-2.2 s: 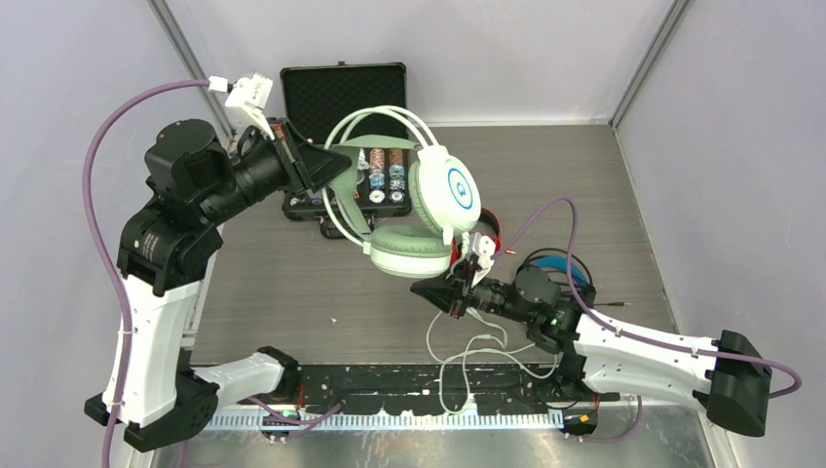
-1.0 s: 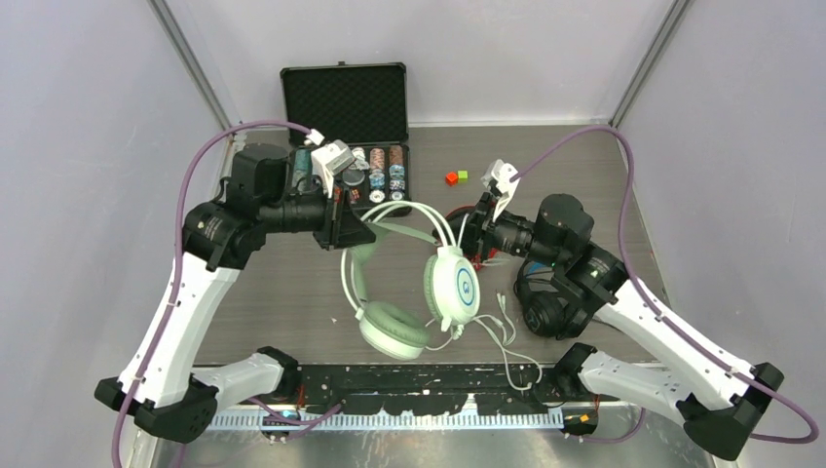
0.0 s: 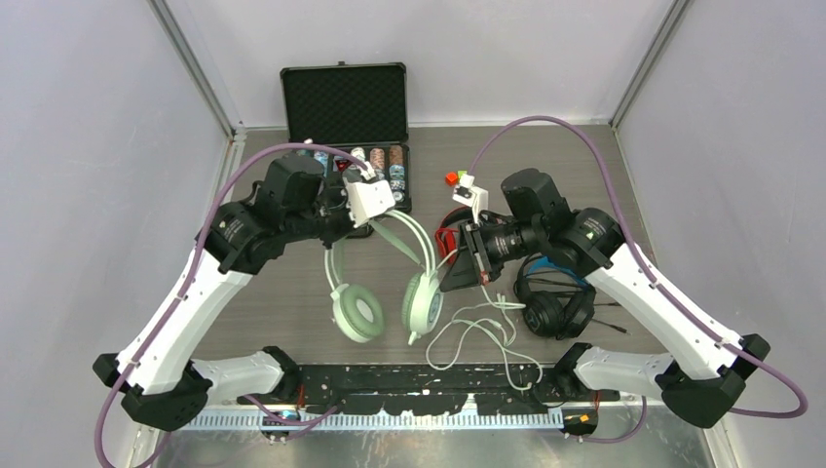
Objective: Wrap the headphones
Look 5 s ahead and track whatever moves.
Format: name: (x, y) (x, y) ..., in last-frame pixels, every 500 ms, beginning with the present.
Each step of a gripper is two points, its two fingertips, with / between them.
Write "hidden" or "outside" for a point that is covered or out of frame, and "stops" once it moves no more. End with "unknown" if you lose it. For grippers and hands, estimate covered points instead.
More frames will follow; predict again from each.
mint green headphones with cable: (385, 281) (382, 270) (380, 260) (375, 254) (374, 235) (370, 207) (367, 179) (364, 154) (367, 155) stops
robot's left gripper: (360, 217)/(362, 220) (356, 209)/(357, 211) (341, 211)/(343, 213) (326, 218)/(329, 219) (320, 214)/(322, 215) (314, 200)/(317, 199) (314, 189)/(316, 188) (316, 177)/(318, 176) (319, 174)/(320, 173) stops
robot's right gripper: (442, 286)/(443, 286) (417, 277)/(418, 277) (400, 242)/(400, 243) (385, 237)/(387, 239) (356, 246)/(362, 250) (350, 256)/(358, 257) (346, 277)/(355, 274) (360, 282)/(361, 281) (345, 291)/(346, 290) (349, 284)/(349, 284) (342, 286)/(342, 286)

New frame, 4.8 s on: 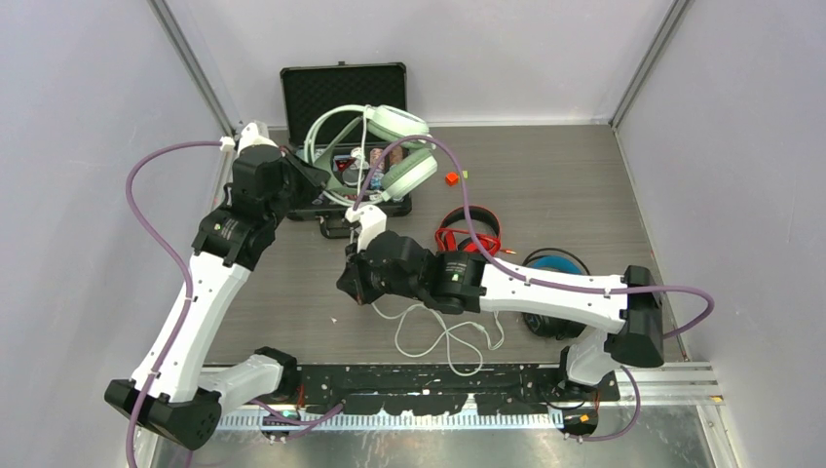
mint green headphones with cable: (372, 155) (376, 159) (380, 161) (385, 148) (388, 147) (386, 149) (389, 158) (396, 181) (395, 249) (385, 268) (376, 276)
robot's left gripper: (323, 175)/(325, 173) (325, 176)/(327, 174) (336, 179)/(338, 178) (347, 171)/(348, 170) (349, 174)/(351, 173) (341, 172)/(342, 170) (330, 159)/(332, 157) (353, 169)/(354, 169) (360, 206)/(362, 208) (357, 218)/(359, 220) (354, 215)/(355, 218)
robot's right gripper: (340, 285)/(340, 284) (340, 288)/(341, 287) (370, 287)/(371, 286) (379, 305)/(383, 301) (382, 304)/(385, 300) (393, 303)/(393, 303) (404, 302)/(404, 301) (422, 281)/(422, 280) (437, 258)/(438, 257) (435, 268)/(435, 268) (431, 286)/(431, 285)

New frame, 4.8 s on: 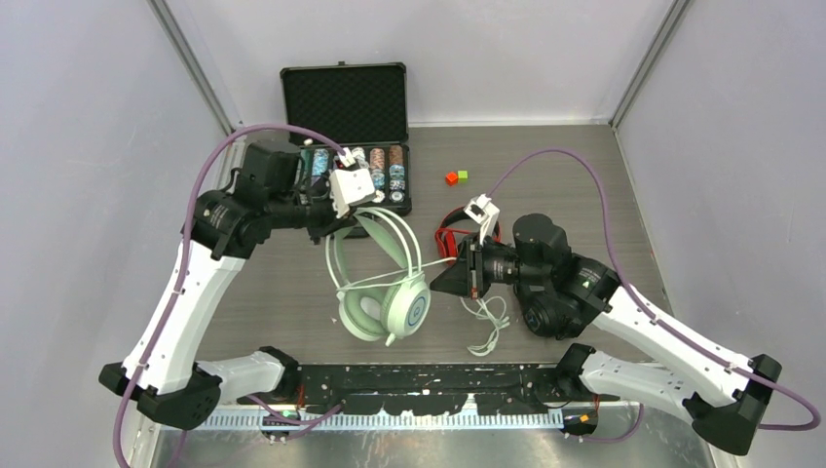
mint green headphones with cable: (378, 278) (373, 272) (362, 267) (351, 261) (351, 246) (352, 223) (351, 201) (349, 183) (350, 172) stops
robot's left gripper: (354, 217)/(355, 220) (352, 214)/(353, 217) (339, 207)/(340, 209) (322, 205)/(323, 207) (312, 204)/(315, 206) (298, 204)/(300, 205) (294, 199)/(296, 198) (291, 188)/(294, 187) (294, 188)/(296, 186) (295, 191)/(297, 189) (300, 193)/(302, 191)
robot's right gripper: (432, 283)/(433, 283) (418, 287)/(419, 287) (409, 284)/(409, 284) (398, 271)/(398, 272) (369, 243)/(370, 244) (349, 253)/(353, 255) (347, 254)/(354, 253) (344, 263)/(353, 260) (334, 270)/(337, 269) (335, 289)/(335, 289) (327, 287)/(327, 287)

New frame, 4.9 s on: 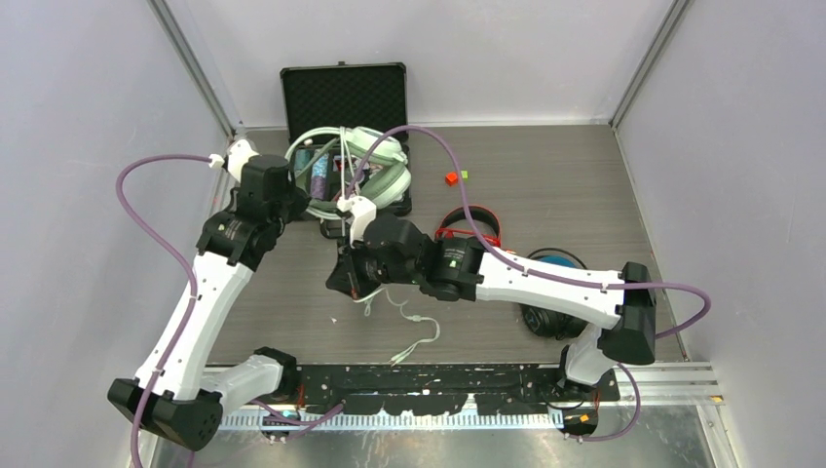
mint green headphones with cable: (350, 171) (351, 170) (343, 136) (348, 132) (354, 134) (377, 177) (382, 269) (381, 301) (372, 289) (365, 282) (356, 274)
robot's left gripper: (298, 193)/(300, 192) (301, 192)/(303, 190) (292, 166)/(294, 164) (297, 162)/(299, 160) (300, 158)/(302, 156) (339, 175)/(341, 175) (354, 219)/(355, 221) (371, 239)/(372, 241) (357, 227)/(358, 230) (345, 221)/(346, 224) (330, 216)/(331, 218)
robot's right gripper: (329, 286)/(329, 286) (339, 291)/(339, 291) (375, 314)/(381, 310) (393, 311)/(400, 305) (401, 311)/(403, 310) (424, 277)/(427, 276) (431, 266)/(432, 265) (429, 278)/(430, 277) (422, 286)/(423, 286) (410, 281)/(411, 281) (407, 277)/(408, 278)

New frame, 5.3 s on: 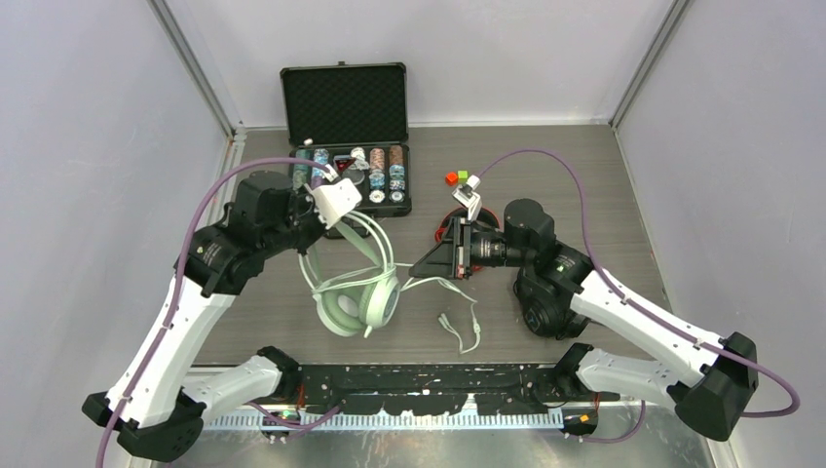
mint green headphones with cable: (351, 275) (346, 265) (342, 266) (345, 277) (342, 274) (335, 271) (329, 269) (328, 259) (335, 248) (338, 243) (341, 239)
robot's left gripper: (323, 218)/(324, 220) (312, 212)/(314, 214) (307, 216)/(309, 218) (311, 225)/(313, 227) (311, 224)/(313, 226) (299, 222)/(301, 223) (292, 225)/(294, 226) (287, 213)/(289, 214) (293, 205)/(295, 207) (295, 200)/(297, 201) (296, 198)/(298, 199)
robot's right gripper: (411, 272)/(412, 272) (395, 247)/(396, 248) (400, 245)/(404, 247) (409, 248)/(410, 248) (403, 247)/(403, 247) (397, 258)/(398, 259) (380, 254)/(382, 257) (393, 276)/(396, 279) (384, 311)/(387, 310) (392, 300)/(395, 296) (404, 286)/(409, 280)

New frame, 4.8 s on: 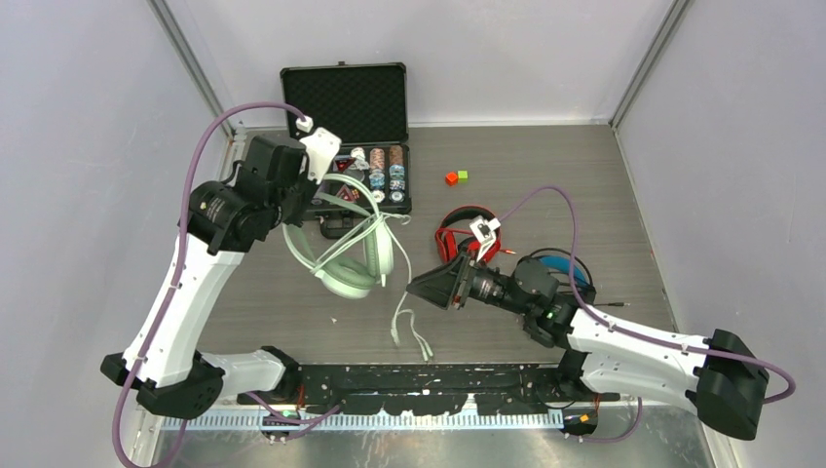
mint green headphones with cable: (341, 239) (350, 228) (369, 195) (382, 165) (381, 151) (384, 141) (390, 147) (400, 185) (406, 221) (395, 238) (385, 241)
robot's left gripper: (295, 198)/(297, 199) (298, 199)/(301, 200) (314, 168)/(316, 169) (322, 149)/(325, 149) (322, 137)/(325, 137) (316, 120)/(318, 120) (340, 116)/(342, 116) (346, 138)/(347, 139) (356, 194)/(357, 196) (344, 202)/(345, 204) (341, 211)/(343, 212)
robot's right gripper: (407, 286)/(412, 280) (405, 282)/(412, 275) (396, 298)/(404, 283) (366, 297)/(377, 286) (348, 289)/(357, 283) (436, 255)/(436, 255) (539, 204)/(540, 204) (585, 158)/(586, 158) (611, 95)/(612, 96) (574, 88)/(575, 89) (524, 83)/(525, 84)

